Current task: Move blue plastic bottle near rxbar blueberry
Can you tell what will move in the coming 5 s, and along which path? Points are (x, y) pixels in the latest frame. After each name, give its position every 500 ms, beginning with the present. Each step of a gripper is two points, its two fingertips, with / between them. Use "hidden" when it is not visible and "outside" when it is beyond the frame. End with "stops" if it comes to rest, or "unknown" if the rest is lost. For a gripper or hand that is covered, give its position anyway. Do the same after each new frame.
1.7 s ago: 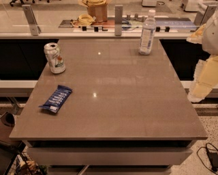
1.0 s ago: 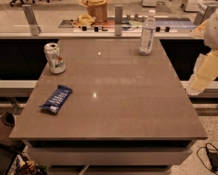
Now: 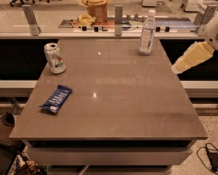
clear plastic bottle with blue label: (147, 33) (147, 33) (147, 33) (147, 33) (147, 33) (147, 33) (147, 33) (147, 33) (144, 33) (140, 33) (138, 33)
robot gripper: (174, 70)/(202, 26) (161, 60)/(189, 25) (152, 53)/(178, 24) (146, 48)/(169, 23) (144, 45)/(165, 22) (144, 43)/(163, 22) (142, 38)/(158, 21) (136, 35)/(151, 21) (133, 33)/(144, 23) (132, 32)/(138, 25) (131, 32)/(137, 27)

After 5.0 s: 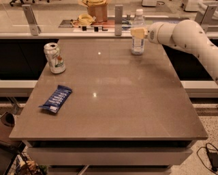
clear plastic bottle with blue label: (138, 33) (138, 33) (139, 31) (141, 27) (142, 23) (135, 27) (126, 32) (116, 38) (107, 47) (98, 59) (91, 68)
robot gripper: (131, 32)/(137, 27) (131, 32)/(137, 27) (132, 29)/(138, 24) (134, 25)/(139, 19) (135, 20)/(141, 15) (128, 25)/(134, 19) (118, 32)/(123, 24) (108, 39)/(113, 30) (98, 49)/(103, 37) (88, 61)/(94, 49) (80, 69)/(87, 58)

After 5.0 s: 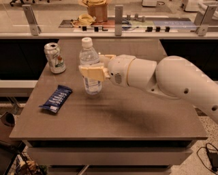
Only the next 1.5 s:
clear plastic bottle with blue label: (91, 68) (87, 71) (85, 72) (85, 72)
robot gripper: (80, 69)/(87, 58) (76, 73)/(83, 62) (75, 75)/(82, 64) (74, 75)/(81, 64)

